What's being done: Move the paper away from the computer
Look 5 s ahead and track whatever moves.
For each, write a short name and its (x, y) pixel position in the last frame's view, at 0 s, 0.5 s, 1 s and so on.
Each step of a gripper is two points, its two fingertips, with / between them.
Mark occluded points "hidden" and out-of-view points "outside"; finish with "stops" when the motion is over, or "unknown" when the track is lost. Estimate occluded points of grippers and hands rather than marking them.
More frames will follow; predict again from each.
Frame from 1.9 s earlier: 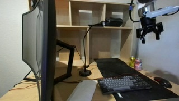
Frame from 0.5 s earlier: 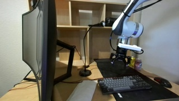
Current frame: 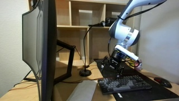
gripper: (114, 79)/(102, 72) (108, 84)/(95, 76) (97, 98)/(84, 88) (91, 100)/(78, 92) (91, 99)/(80, 93) (90, 100)/(86, 98) (93, 100)/(87, 98) outside/(83, 99) outside/(83, 99) (98, 99)/(84, 94) (97, 94)/(85, 90)

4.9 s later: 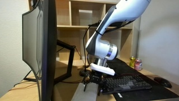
white paper: (86, 94) (84, 95) (80, 94) (75, 94) (75, 93) (91, 88) (108, 83) (111, 69) (107, 57) (103, 52) (107, 59)
gripper: (98, 94)/(85, 91) (95, 93)/(87, 91) (91, 92)/(90, 92) (85, 92)/(85, 92) (85, 92)/(85, 92) (107, 89)/(107, 89) (118, 69)/(118, 69) (119, 56)/(119, 56) (114, 44)/(114, 44) (108, 46)/(108, 46) (114, 53)/(114, 53)

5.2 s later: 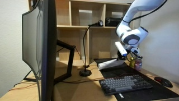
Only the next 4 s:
white paper: (111, 64) (112, 69) (113, 70) (115, 69) (113, 68) stops
gripper: (118, 60)/(118, 60) (120, 67)/(120, 67) (122, 74)/(122, 74) (125, 71)/(125, 70) (118, 70)/(118, 70) (119, 71)/(119, 71) (121, 72)/(119, 70) (127, 75)/(121, 70) (130, 65)/(124, 59)

